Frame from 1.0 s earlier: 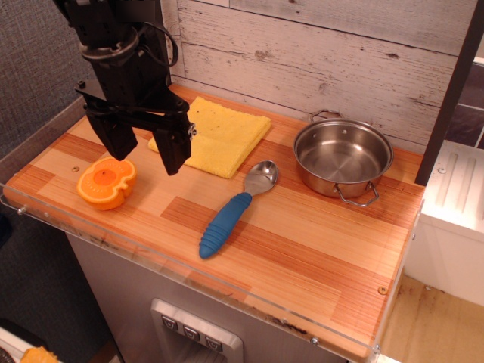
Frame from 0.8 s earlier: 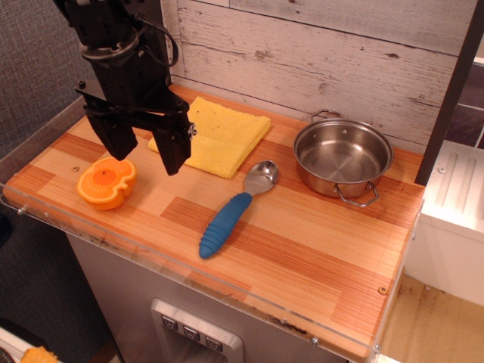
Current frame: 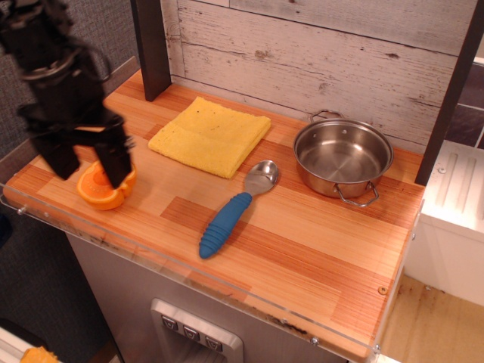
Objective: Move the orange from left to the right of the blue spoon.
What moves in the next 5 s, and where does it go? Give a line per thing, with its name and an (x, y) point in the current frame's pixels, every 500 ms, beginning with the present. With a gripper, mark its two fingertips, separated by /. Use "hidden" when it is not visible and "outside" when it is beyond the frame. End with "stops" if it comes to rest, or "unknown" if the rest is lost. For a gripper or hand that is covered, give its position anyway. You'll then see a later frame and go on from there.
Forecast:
orange toy fruit half: (107, 183) (109, 180) (113, 174) (121, 163) (129, 171) (129, 171) (129, 171) (130, 172) (136, 178) (166, 189) (233, 213)
black robot gripper: (68, 176)/(116, 186) (54, 180)/(101, 188) (55, 179)/(101, 187) (62, 170)/(110, 177) (48, 162)/(101, 166) (55, 142)/(103, 147) (90, 139)/(121, 147) (111, 145)/(129, 158) (119, 162)/(137, 184) (145, 179)/(164, 200) (209, 209)/(238, 226)

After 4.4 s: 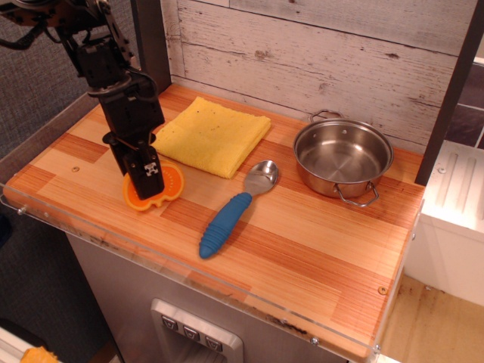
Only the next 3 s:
orange toy fruit half: (153, 184) (220, 208) (287, 232) (315, 241) stops
black robot gripper: (132, 173)/(150, 194) (197, 203)/(223, 221) (261, 232)/(297, 248) (283, 228)/(328, 242) (276, 201)/(333, 214) (245, 174)/(303, 189) (198, 149)/(251, 167)

